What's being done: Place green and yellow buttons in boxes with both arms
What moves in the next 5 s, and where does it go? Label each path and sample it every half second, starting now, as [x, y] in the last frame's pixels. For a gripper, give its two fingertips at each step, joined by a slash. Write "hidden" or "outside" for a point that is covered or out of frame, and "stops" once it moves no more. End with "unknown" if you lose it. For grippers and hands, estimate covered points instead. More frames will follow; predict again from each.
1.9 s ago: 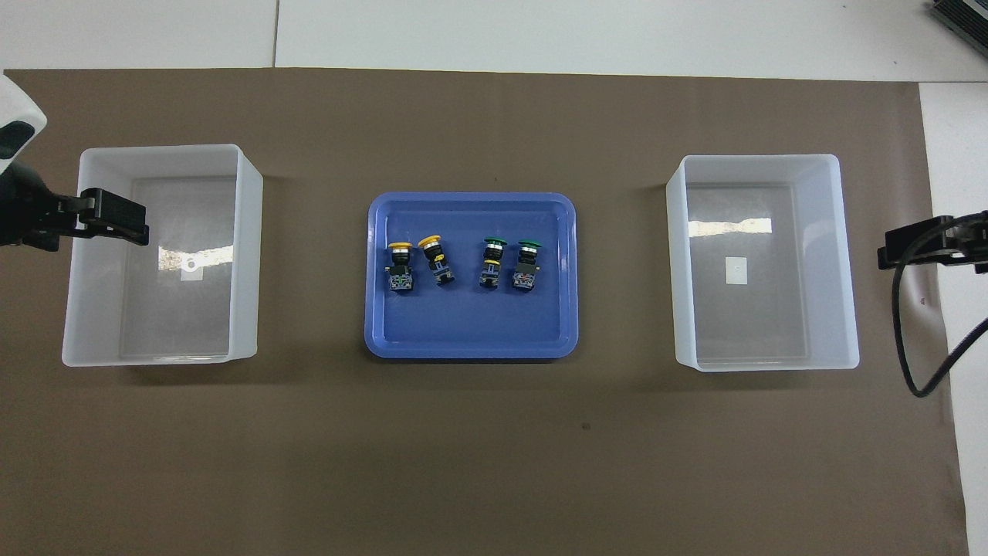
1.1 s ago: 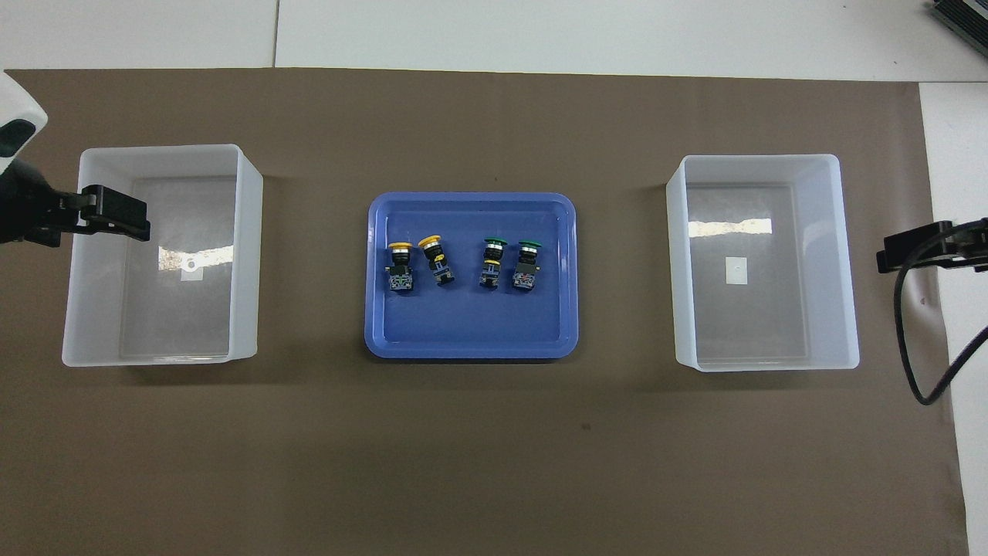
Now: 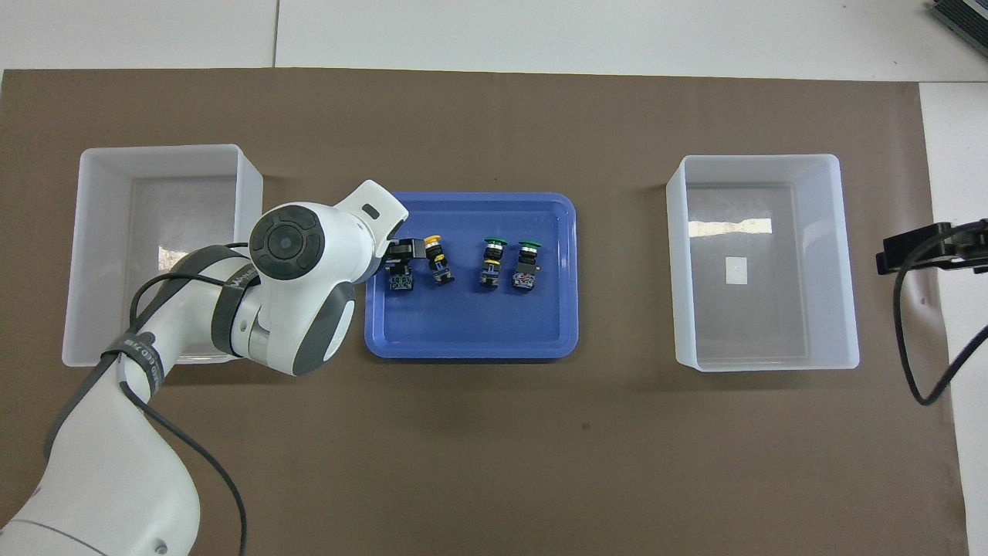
yellow button: [400, 266] [400, 266] [407, 266] [373, 246] [275, 218] [201, 216] [191, 229] [196, 235] hidden hidden [196, 235]
robot's left gripper: [411, 250]/[357, 254] [432, 258]/[382, 264] [414, 257]/[392, 260] [397, 244]/[373, 249] [251, 193]/[224, 200] [182, 219]/[156, 222] [194, 216]/[139, 221] [241, 196]/[179, 202] [349, 198]/[295, 210] [412, 218]/[370, 230] [424, 227]/[385, 236]
robot's right gripper: [975, 261]/[885, 263] [975, 261]/[885, 263] [975, 263]/[885, 265] [842, 238]/[762, 242] [668, 246]/[601, 241] [559, 252]/[500, 249] [531, 266]/[476, 263] [518, 270]/[472, 268] [510, 273]/[472, 271] stops

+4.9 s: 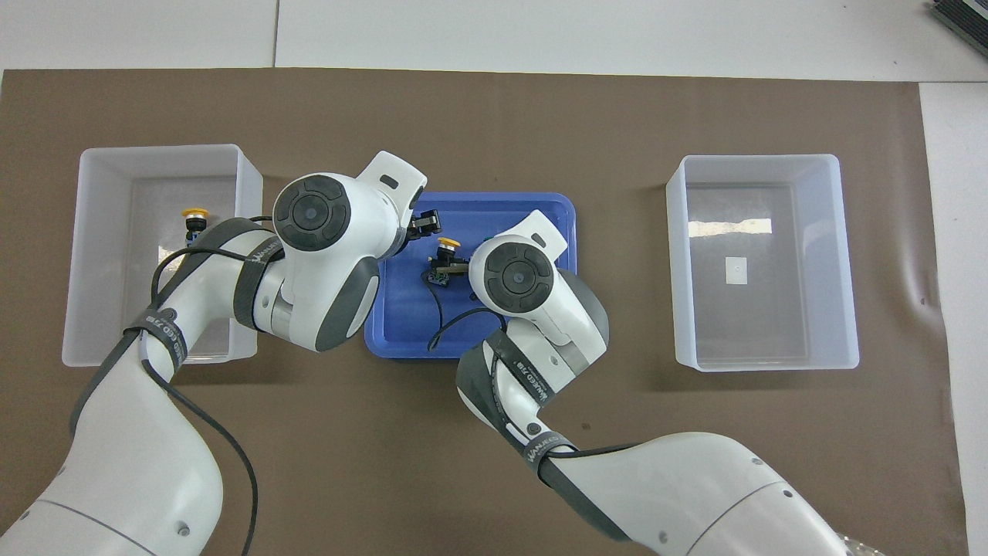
yellow button: [442, 261] [442, 261] [442, 261] [442, 261] [434, 258] [336, 228] [197, 214] [133, 223] [135, 237] [153, 245] [159, 244]
green button: hidden hidden hidden [712, 206] [751, 220] [749, 230] hidden hidden [749, 232] stops
robot's left gripper: [424, 226]/[384, 236] [440, 244]/[400, 252] [459, 263]/[421, 268] [452, 253]/[418, 259] [445, 254]/[423, 258] [354, 205]/[331, 212] [196, 195]/[170, 200] [143, 217]/[117, 220] [159, 239]/[127, 242] [150, 223]/[90, 228] [130, 212]/[58, 216]
robot's right gripper: [509, 267]/[476, 265] [514, 256]/[495, 255] [625, 218]/[603, 218] [744, 211]/[723, 215] [767, 228]/[749, 235] [773, 218]/[729, 236] [726, 190]/[667, 201] [605, 227]/[548, 224] [561, 249]/[508, 248] [553, 262]/[511, 261] [541, 250]/[518, 250]

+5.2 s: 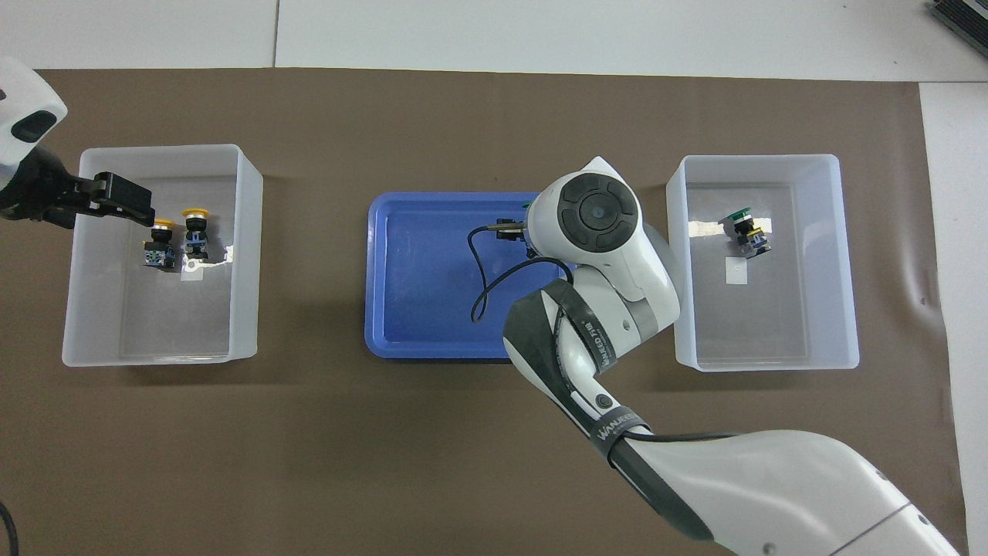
green button: hidden hidden [738, 241] [741, 278] [733, 286] stops
robot's left gripper: [146, 218]/[69, 220] [102, 262]/[14, 263] [101, 260]/[14, 263] [101, 259]/[14, 262] [110, 234]/[26, 237] stops
robot's right gripper: [557, 230]/[532, 229] [700, 219]/[672, 225] [769, 259]/[745, 268] [756, 282]/[731, 291] [782, 247]/[725, 262] [831, 234]/[761, 240] [936, 247]/[846, 246] [925, 256]/[836, 256] stops

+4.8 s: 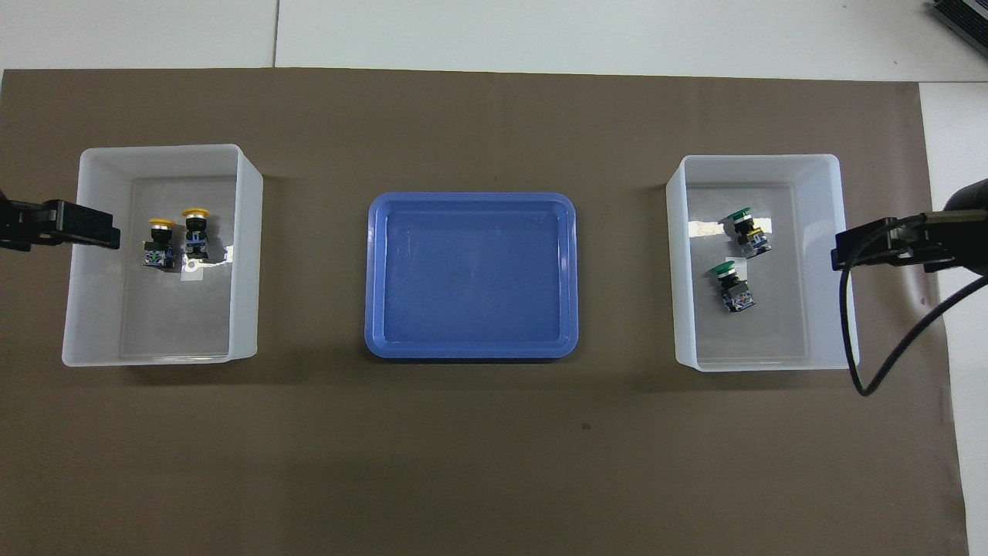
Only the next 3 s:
robot's right gripper: [927, 261]/[839, 259] [927, 261]/[840, 259] [934, 261]/[847, 259] [935, 261]/[847, 259] [935, 261]/[848, 259] [951, 259]/[860, 257] [955, 255]/[863, 255]

